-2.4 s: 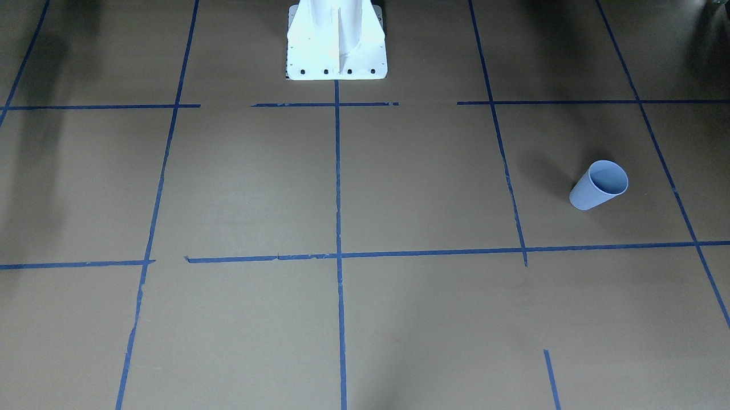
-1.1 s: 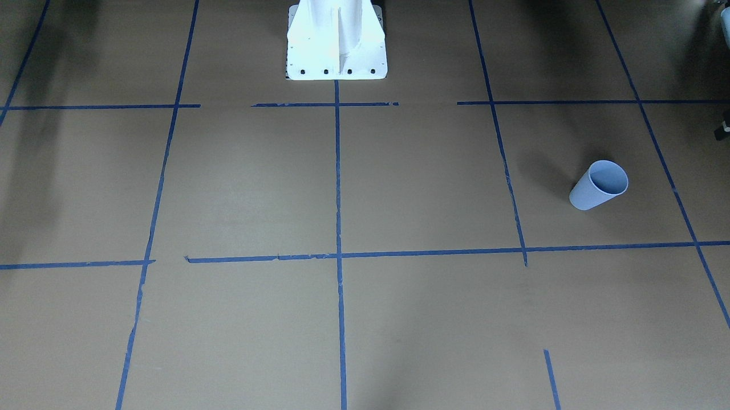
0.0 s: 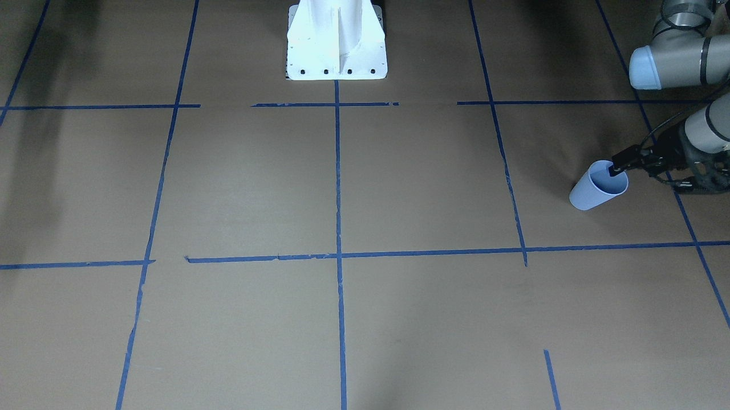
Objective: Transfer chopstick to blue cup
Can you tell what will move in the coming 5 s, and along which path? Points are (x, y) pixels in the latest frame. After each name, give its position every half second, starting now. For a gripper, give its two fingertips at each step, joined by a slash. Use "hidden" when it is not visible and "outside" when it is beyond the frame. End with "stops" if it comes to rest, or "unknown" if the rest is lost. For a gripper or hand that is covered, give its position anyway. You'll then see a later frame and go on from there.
blue cup: (599, 184) (599, 184) (542, 182) (448, 177) (354, 173) (335, 173) stops
robot's left gripper: (649, 173)/(612, 172) (633, 182)/(606, 181) (582, 191)/(580, 191) (425, 172)/(423, 172) (360, 166)/(358, 166) (353, 167)/(351, 167) (362, 163)/(339, 162) (384, 158)/(342, 155) stops

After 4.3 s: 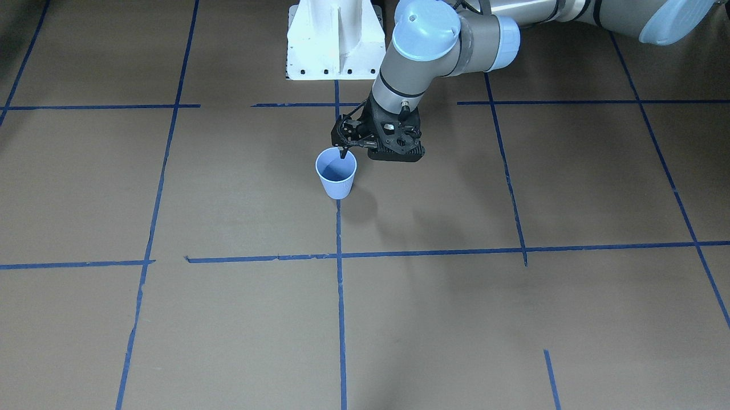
pink chopstick: hidden hidden hidden hidden hidden hidden hidden hidden (186, 123) (289, 128) (312, 146)
robot's left gripper: (385, 158)/(344, 155) (386, 158)/(344, 156) (386, 158)/(345, 156) (386, 157)/(344, 155) (386, 157)/(344, 155) (386, 158)/(345, 155) (385, 157)/(344, 155) (390, 160)/(350, 157) (412, 176)/(370, 175) (441, 184)/(398, 185) (443, 183)/(401, 184)
robot's right gripper: outside outside outside outside outside outside outside outside (165, 131)/(161, 133) (292, 132)/(288, 134) (300, 155)/(296, 156)

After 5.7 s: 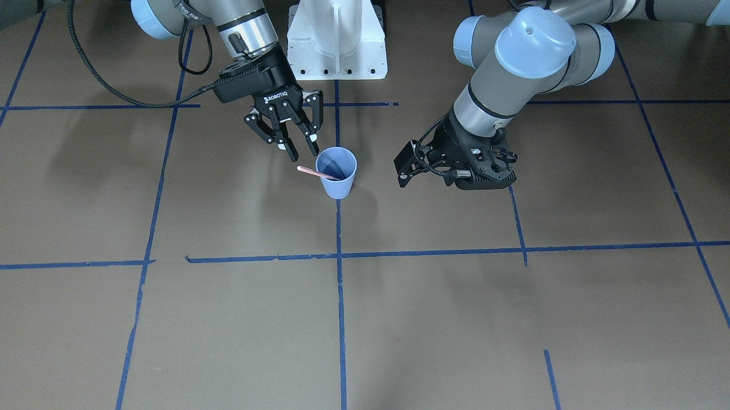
robot's left gripper: (444, 183)/(402, 184) (457, 183)/(416, 183) (565, 201)/(522, 193) outside/(697, 199) outside outside outside/(725, 122) outside/(720, 114) outside/(725, 114) stops
robot's right gripper: (315, 156)/(299, 160) (274, 144)/(230, 155) (91, 193)/(38, 202) outside outside outside outside outside outside outside outside

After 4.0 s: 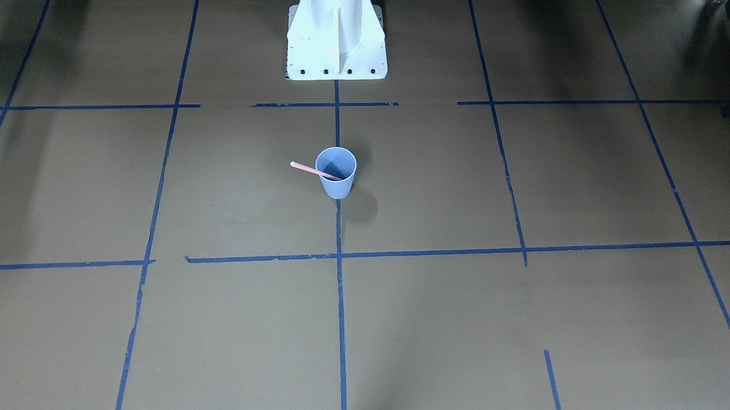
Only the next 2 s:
robot's left gripper: outside/(726, 114) outside/(726, 115) outside/(727, 116) outside outside

